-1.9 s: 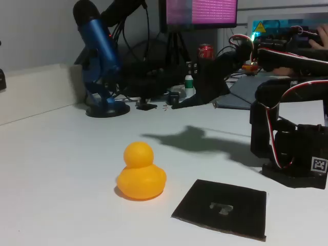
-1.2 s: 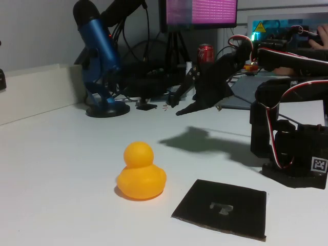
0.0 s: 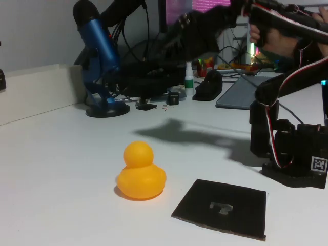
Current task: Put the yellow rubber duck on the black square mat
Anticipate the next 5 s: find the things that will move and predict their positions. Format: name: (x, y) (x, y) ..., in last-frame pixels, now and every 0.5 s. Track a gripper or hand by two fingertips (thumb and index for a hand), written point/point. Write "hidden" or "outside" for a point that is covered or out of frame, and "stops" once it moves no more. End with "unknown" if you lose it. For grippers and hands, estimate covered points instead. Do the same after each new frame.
yellow rubber duck: (141, 173) (141, 173) (141, 173) (141, 173) (141, 173) (141, 173) (141, 173) (141, 173) (145, 172) (149, 170) (164, 163)
human hand on the left: (264, 27)/(254, 28) (253, 22)/(244, 23) (253, 25)/(245, 30) (266, 28)/(249, 30) (276, 31)/(260, 38) outside outside outside outside outside outside
human hand on the right: (323, 9)/(313, 15) outside outside outside outside (315, 20)/(302, 22) (315, 19)/(300, 23) (313, 19)/(299, 23) (313, 18)/(298, 23) (315, 21)/(301, 23) outside
gripper: (155, 59)/(153, 54) (139, 63)/(137, 59) (145, 75)/(142, 72) (149, 87)/(145, 86) (149, 103)/(132, 99) (161, 136)/(129, 139) (157, 149)/(125, 155) (152, 151)/(121, 157) (154, 156)/(126, 163) (154, 156)/(138, 160) (141, 122)/(125, 121)

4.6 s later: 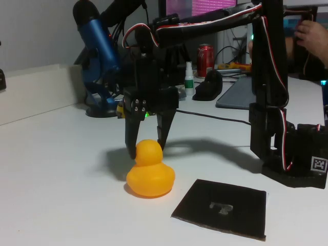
yellow rubber duck: (150, 170) (167, 161) (184, 152) (201, 143) (215, 158) (218, 166) (218, 173) (217, 178) (213, 179) stops
gripper: (154, 156)/(138, 159) (140, 115)/(125, 112) (175, 145)/(163, 147) (198, 129)/(188, 131) (215, 144)/(206, 149) (207, 149)/(198, 153) (214, 156)/(206, 161) (216, 157)/(200, 167) (206, 148)/(188, 155) (206, 120)/(187, 125) (156, 83)/(131, 73)

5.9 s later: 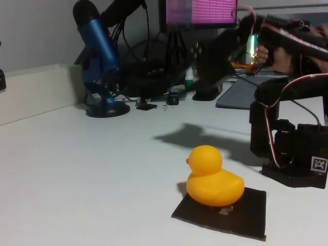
human hand on the right: outside outside (326, 35)/(316, 34) (327, 36)/(317, 34) (327, 37)/(318, 35) (327, 38)/(320, 36) (327, 38)/(320, 36) (327, 38)/(320, 36) (327, 38)/(320, 36) (327, 39)/(318, 36) (326, 42)/(313, 38)
gripper: (176, 95)/(173, 89) (182, 114)/(179, 110) (183, 117)/(182, 115) stops

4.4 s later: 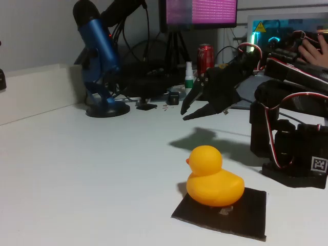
human hand on the right: (327, 38)/(319, 36) (326, 42)/(314, 37) (326, 43)/(312, 39) stops

